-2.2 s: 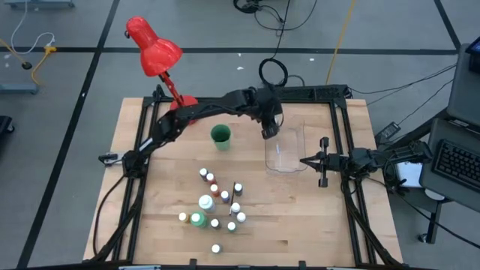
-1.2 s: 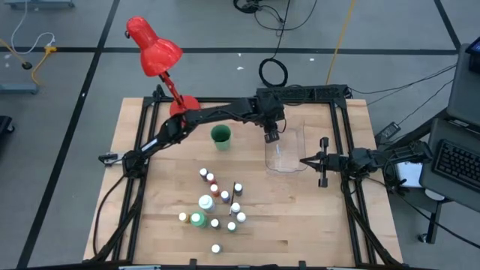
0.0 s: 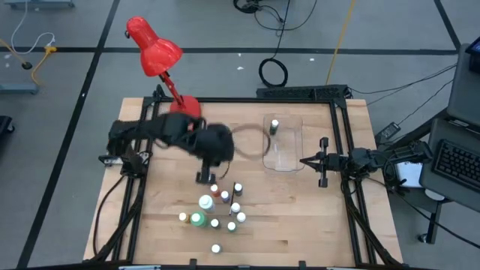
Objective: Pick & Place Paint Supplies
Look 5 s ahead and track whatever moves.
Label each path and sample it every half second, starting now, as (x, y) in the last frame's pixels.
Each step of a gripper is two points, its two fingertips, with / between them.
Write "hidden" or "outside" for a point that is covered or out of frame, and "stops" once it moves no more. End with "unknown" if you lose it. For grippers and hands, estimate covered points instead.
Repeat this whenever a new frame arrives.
dark gray paint bottle: (239, 190) (239, 190) (239, 190) (239, 190) (239, 190) (249, 175) (263, 156) (277, 138) (288, 125) hidden hidden
robot's left gripper: (225, 160)/(225, 160) (239, 181)/(239, 182) (239, 177)/(236, 187) (241, 177)/(237, 191) (241, 179)/(237, 192) (241, 182)/(238, 191) (249, 176)/(247, 181) (275, 122)/(275, 127) (287, 119)/(287, 123) (276, 122)/(276, 126) (271, 127)/(270, 131)

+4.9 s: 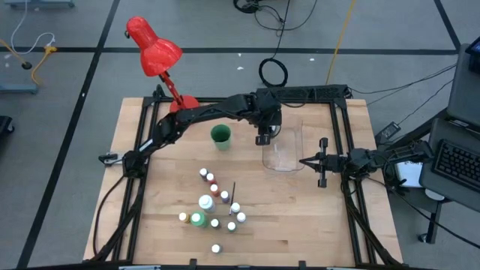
robot's left gripper: (272, 125)/(272, 130) (269, 130)/(269, 134) (270, 125)/(269, 137) (239, 134)/(238, 149) (220, 179)/(219, 180) (227, 184)/(225, 190) (227, 186)/(221, 202) (227, 187)/(222, 201) (228, 188)/(224, 199) (228, 193)/(226, 197) (246, 164)/(245, 169)

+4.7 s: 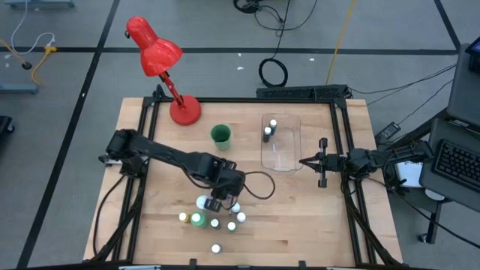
robot's left gripper: (229, 189)/(227, 193) (260, 147)/(259, 152) (282, 128)/(282, 132) (280, 125)/(281, 129) (276, 126)/(276, 130) (275, 130)/(275, 134) (275, 128)/(276, 135) (266, 128)/(266, 137) (208, 147)/(208, 157) (220, 169)/(218, 177) (232, 196)/(228, 206)

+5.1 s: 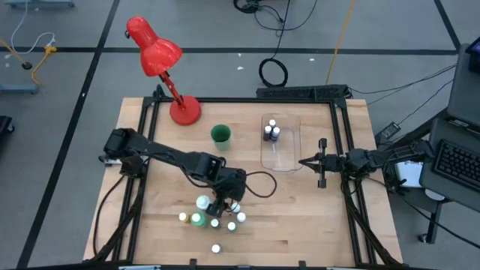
dark blue paint bottle: (235, 209) (235, 209) (235, 209) (237, 206) (247, 183) (275, 123) (282, 119) (281, 121) stops
robot's left gripper: (236, 196)/(230, 208) (240, 201)/(232, 214) (240, 200)/(233, 213) (238, 204)/(236, 209) (250, 180)/(248, 185) (273, 119)/(273, 124) (281, 114)/(281, 118) (280, 116)/(280, 120) stops

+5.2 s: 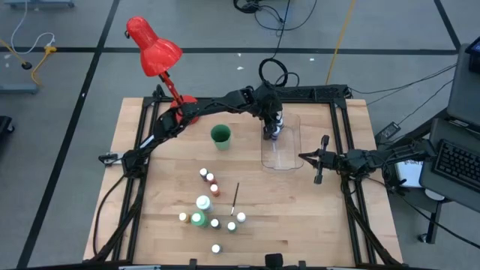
robot's left gripper: (278, 116)/(279, 121) (277, 118)/(278, 122) (277, 117)/(279, 123) (279, 110)/(281, 120) (213, 131)/(213, 131) (196, 165)/(196, 167) (214, 179)/(214, 184) (223, 177)/(219, 192) (236, 188)/(232, 203) (248, 204)/(242, 219) (248, 210)/(241, 225)

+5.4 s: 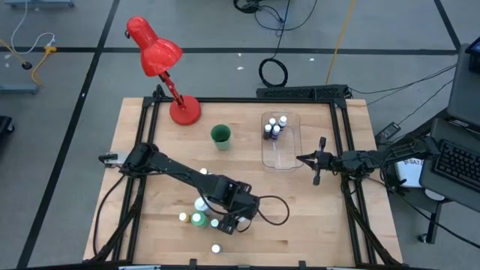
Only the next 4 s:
white paint bottle: (241, 218) (241, 218) (243, 219) (264, 183) (278, 139) (285, 126) stops
robot's left gripper: (245, 207)/(238, 221) (244, 212)/(239, 221) (245, 215)/(242, 219) (264, 178)/(263, 183) (282, 122)/(283, 127) (285, 121)/(285, 125) (282, 121)/(283, 125) (282, 125)/(283, 129) (283, 123)/(284, 130)

